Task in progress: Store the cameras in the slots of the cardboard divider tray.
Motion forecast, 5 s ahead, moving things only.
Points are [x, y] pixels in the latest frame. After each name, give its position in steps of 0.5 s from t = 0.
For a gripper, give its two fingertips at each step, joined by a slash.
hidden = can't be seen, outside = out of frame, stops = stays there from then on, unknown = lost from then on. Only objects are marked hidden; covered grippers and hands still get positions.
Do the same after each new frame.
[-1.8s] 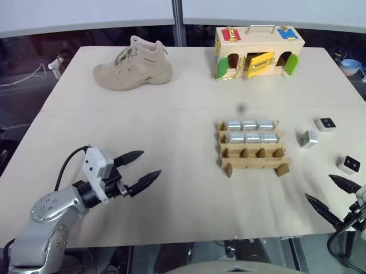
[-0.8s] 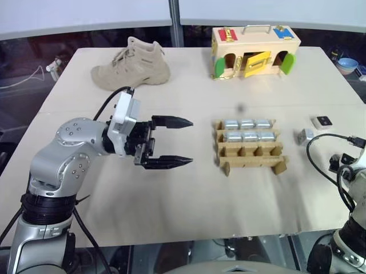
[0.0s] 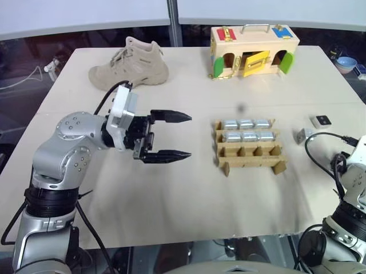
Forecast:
small silver camera with black face: [345, 163] [337, 127] [273, 111] [231, 109] [236, 127] [239, 144] [239, 150] stops
small silver camera: [308, 139] [308, 139] hidden hidden [308, 139] [308, 139] [308, 139] [308, 139] [304, 136] [296, 129] [288, 123]
left gripper: [192, 119]/[192, 154] [194, 108]/[205, 130] [219, 106]/[228, 114] [234, 105]/[237, 108] [237, 123]/[241, 127] [243, 140]/[246, 146] [241, 142]/[242, 154] [222, 127]/[226, 147] [199, 127]/[206, 148] [192, 129]/[198, 152] [186, 131]/[190, 157]
right gripper: [336, 159]/[352, 166] [327, 129]/[346, 127] [267, 120]/[281, 106] [229, 127]/[241, 101] [273, 134]/[285, 105] [300, 139]/[306, 105] [305, 149]/[309, 115] [305, 136]/[326, 120] [296, 131]/[322, 129] [287, 127]/[307, 124] [277, 123]/[293, 118]

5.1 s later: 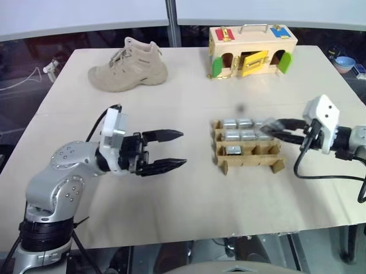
small silver camera: [271, 127] [260, 143] [256, 149] [255, 149] [256, 148] [256, 148] [256, 148] [256, 148] [256, 148] [262, 150] [260, 150]
small silver camera with black face: hidden [325, 123] [325, 123] [325, 123] [322, 122] [322, 122] [311, 114] [251, 114] [230, 118] [236, 116] [271, 132]
left gripper: [184, 134]/[187, 160] [183, 134]/[187, 160] [183, 133]/[188, 159] [183, 132]/[189, 157] [191, 128]/[198, 154] [191, 131]/[199, 155] [191, 115]/[203, 131] [216, 111]/[223, 117] [228, 112]/[233, 115] [236, 108]/[240, 111] [274, 127]/[277, 131]
right gripper: [262, 130]/[276, 120] [255, 149]/[261, 136] [255, 159]/[256, 140] [268, 130]/[281, 110] [305, 115]/[329, 110] [311, 120]/[333, 120] [303, 117]/[319, 111] [245, 123]/[253, 104] [226, 129]/[229, 105] [253, 137]/[266, 110] [309, 141]/[321, 110]

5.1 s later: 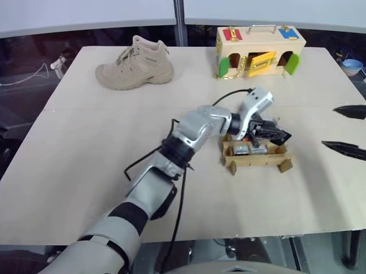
small silver camera with black face: [280, 136] [281, 143] [277, 147] stops
left gripper: [283, 132]/[286, 136] [284, 140]/[287, 144] [281, 146]/[283, 151] [281, 148]/[283, 152] [281, 151]/[283, 155] [278, 155]/[280, 159] [280, 151]/[281, 154] [280, 150]/[280, 153] [281, 149]/[281, 153] [281, 147]/[280, 151] [276, 132]/[279, 139]
right gripper: [321, 142]/[333, 110] [319, 146]/[327, 111] [324, 159]/[332, 126] [332, 160]/[340, 127] [330, 166]/[339, 133] [326, 174]/[337, 142] [324, 172]/[336, 141] [325, 173]/[338, 142] [324, 173]/[339, 142] [323, 171]/[338, 140] [322, 169]/[337, 140]

